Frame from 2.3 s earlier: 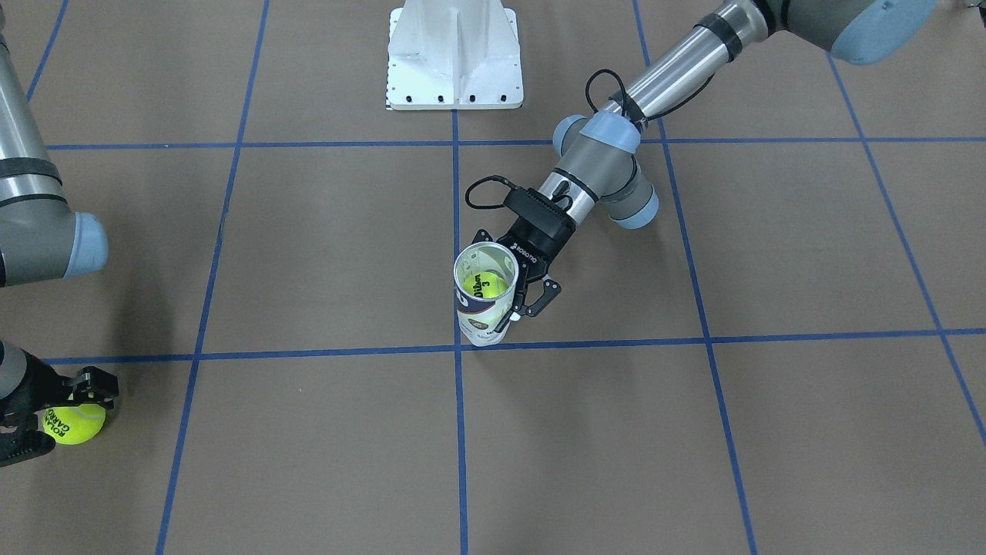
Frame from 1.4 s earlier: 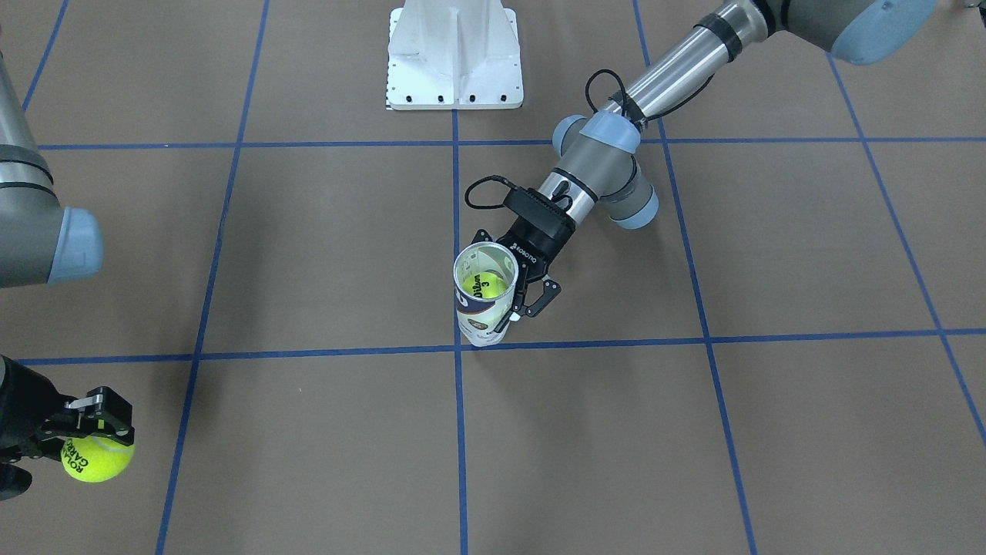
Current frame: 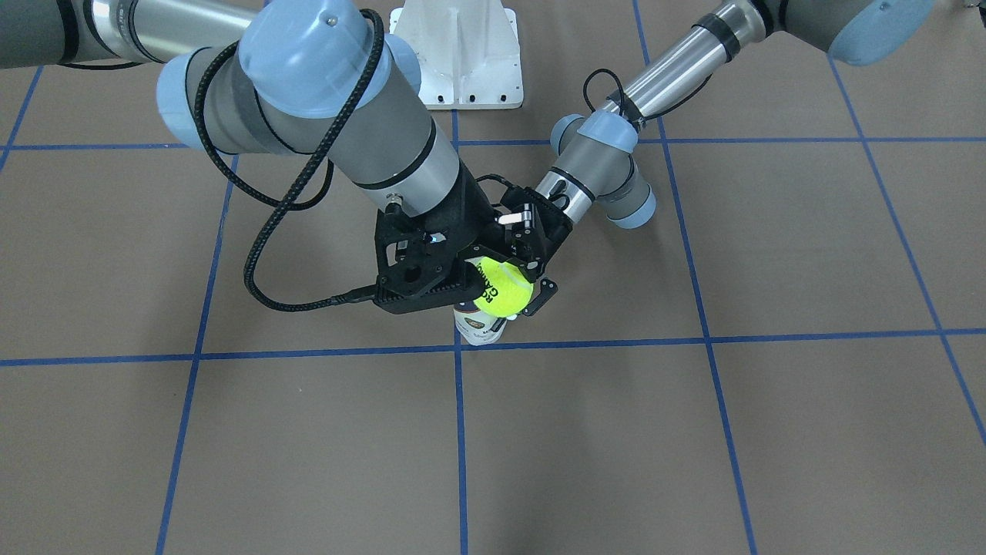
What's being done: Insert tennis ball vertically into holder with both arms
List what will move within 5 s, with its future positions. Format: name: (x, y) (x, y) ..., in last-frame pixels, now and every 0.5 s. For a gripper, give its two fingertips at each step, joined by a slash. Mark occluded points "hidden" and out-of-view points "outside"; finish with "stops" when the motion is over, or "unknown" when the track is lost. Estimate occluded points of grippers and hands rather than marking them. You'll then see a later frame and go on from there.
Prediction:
yellow tennis ball: (502, 288) (491, 277) (479, 265) (482, 265) (483, 270) (485, 275) (487, 283) (490, 293) (489, 294) (490, 293) (502, 295)
robot's left gripper: (491, 331)/(457, 305) (492, 332)/(458, 306) (493, 332)/(459, 306) (493, 333)/(459, 307) (493, 333)/(459, 306) (494, 333)/(461, 307) (497, 333)/(461, 305) (499, 333)/(460, 303) (505, 334)/(459, 299) (509, 332)/(462, 296) (537, 320)/(490, 285)
robot's right gripper: (526, 276)/(474, 286) (513, 271)/(463, 280) (501, 253)/(453, 262) (504, 247)/(454, 256) (515, 241)/(447, 250) (499, 248)/(430, 256) (479, 262)/(411, 268) (476, 264)/(408, 269) (477, 263)/(408, 269) (476, 262)/(407, 268) (465, 256)/(397, 263)

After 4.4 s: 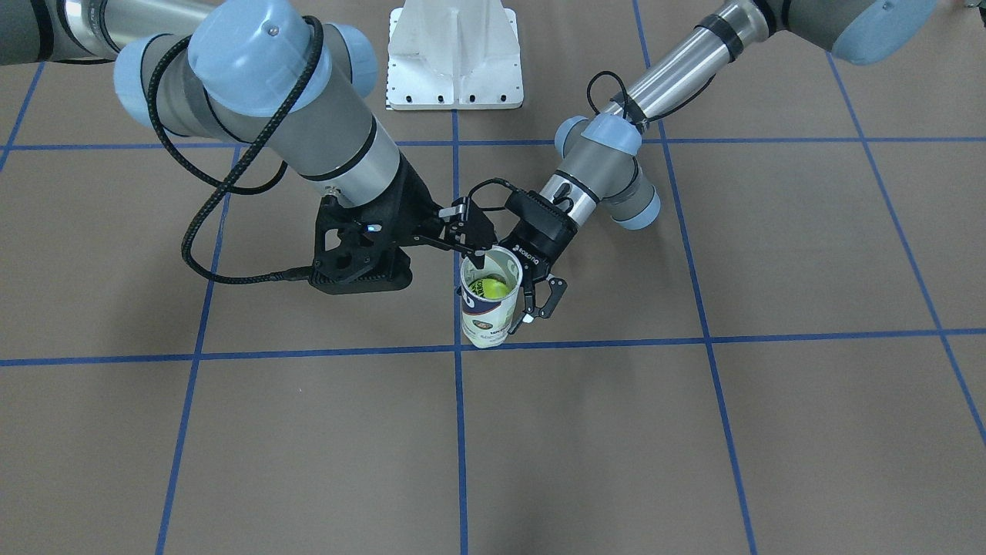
robot's left gripper: (507, 333)/(461, 297) (533, 323)/(486, 287) (555, 312)/(509, 277) (598, 282)/(553, 246) (690, 286)/(640, 248) (814, 284)/(754, 250) (973, 297)/(897, 277) outside/(953, 242) outside/(980, 201) outside outside
robot's right gripper: (476, 262)/(408, 268) (467, 257)/(399, 264) (447, 257)/(380, 264) (397, 278)/(330, 282) (244, 328)/(175, 336) (74, 341)/outside outside outside outside outside outside

